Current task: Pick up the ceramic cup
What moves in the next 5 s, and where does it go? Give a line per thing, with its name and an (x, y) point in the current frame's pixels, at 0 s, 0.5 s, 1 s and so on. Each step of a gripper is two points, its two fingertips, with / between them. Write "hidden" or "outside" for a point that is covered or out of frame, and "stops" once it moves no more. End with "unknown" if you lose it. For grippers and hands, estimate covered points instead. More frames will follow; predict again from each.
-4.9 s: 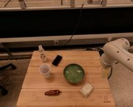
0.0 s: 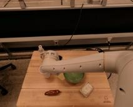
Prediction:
robot's right gripper: (62, 80)/(54, 68) (62, 80)/(53, 68) (62, 80)/(53, 68) (61, 78)/(52, 67) (58, 78)/(49, 67) (54, 80)/(44, 69) (53, 82)/(43, 72) (54, 82)/(44, 72) (51, 80)/(45, 74) (49, 78)/(48, 77) (49, 76)/(48, 75)

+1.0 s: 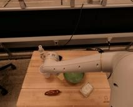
translucent white cup: (46, 71) (46, 71) (46, 71) (46, 71) (46, 71) (46, 71) (46, 71) (46, 72) (46, 72) (47, 71) (48, 69)
robot's right gripper: (62, 80)/(53, 68) (61, 78)/(52, 67) (58, 78)/(49, 67) (54, 80)/(44, 69) (53, 82)/(43, 72) (54, 82)/(44, 72) (51, 80)/(45, 74) (49, 78)/(48, 77) (49, 76)/(48, 75) (50, 75)/(50, 74) (52, 73)/(51, 72)

